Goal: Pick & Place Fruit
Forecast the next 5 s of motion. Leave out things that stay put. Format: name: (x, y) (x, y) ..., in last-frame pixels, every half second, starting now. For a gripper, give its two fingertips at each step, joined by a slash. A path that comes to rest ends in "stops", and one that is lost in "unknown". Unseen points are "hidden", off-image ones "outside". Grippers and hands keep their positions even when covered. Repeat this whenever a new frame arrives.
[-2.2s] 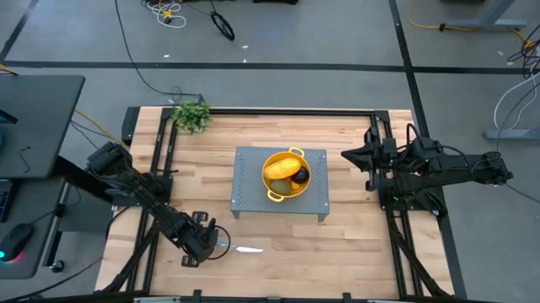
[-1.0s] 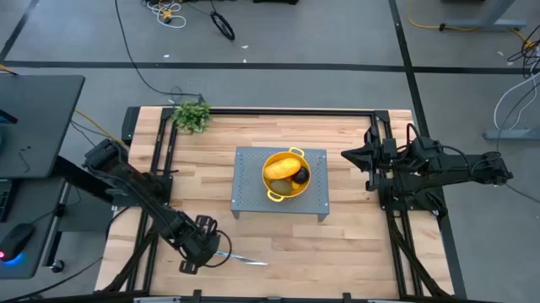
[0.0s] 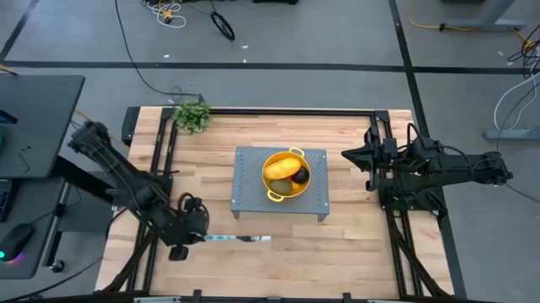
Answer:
table knife with light blue handle: (236, 238) (240, 221) (245, 189) (246, 167) (241, 155) (241, 153) (246, 162) (247, 169) (250, 174) stops
robot's left gripper: (206, 237)/(205, 241) (213, 225)/(212, 229) (219, 203)/(219, 207) (221, 185)/(222, 189) (223, 182)/(225, 184) (227, 183)/(229, 185) (238, 192)/(240, 193) (242, 200)/(245, 199) stops

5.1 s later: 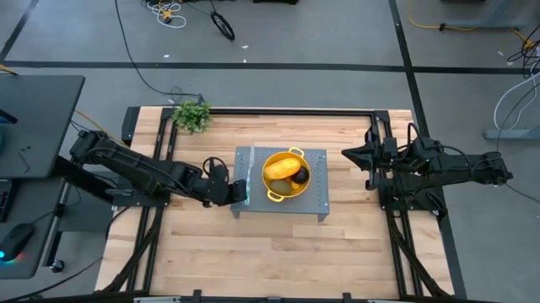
robot's left gripper: (242, 199)/(247, 198) (241, 198)/(249, 197) (240, 182)/(246, 182) (252, 170)/(254, 173) (246, 150)/(246, 150) (238, 143)/(238, 144) (235, 144)/(235, 144) (234, 149)/(234, 149) (241, 165)/(241, 166) (234, 175)/(234, 175) (220, 188)/(220, 188)

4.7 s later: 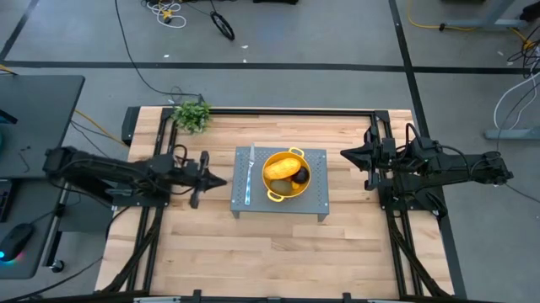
robot's left gripper: (228, 182)/(228, 182) (218, 187)/(218, 187) (213, 184)/(213, 184) stops
robot's right gripper: (340, 153)/(340, 152) (340, 153)/(340, 152) (340, 153)/(340, 152) (340, 153)/(340, 152) (340, 153)/(340, 152) (340, 153)/(340, 152) (340, 153)/(340, 152) (340, 153)/(340, 152) (349, 153)/(349, 152) (353, 167)/(353, 166) (348, 172)/(348, 171)

